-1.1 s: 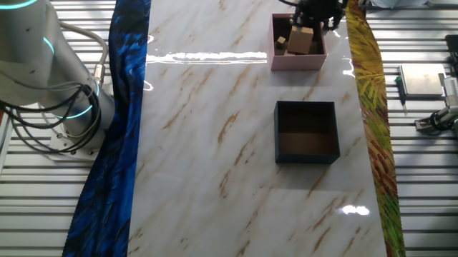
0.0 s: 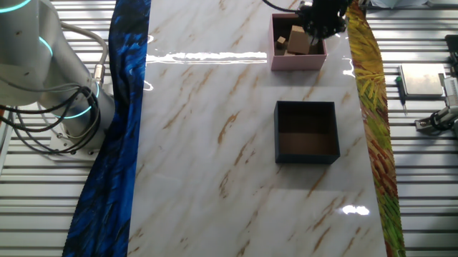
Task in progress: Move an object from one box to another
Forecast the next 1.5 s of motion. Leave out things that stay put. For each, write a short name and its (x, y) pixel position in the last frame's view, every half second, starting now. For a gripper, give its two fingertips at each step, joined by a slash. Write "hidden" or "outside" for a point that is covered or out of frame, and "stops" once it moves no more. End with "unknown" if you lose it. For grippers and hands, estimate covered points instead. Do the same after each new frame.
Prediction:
small wooden block: (314, 40) (314, 49) (315, 58) (315, 65)
gripper: (312, 44)/(312, 44) (315, 77)/(315, 77) (316, 85)/(316, 85) (313, 73)/(313, 73)

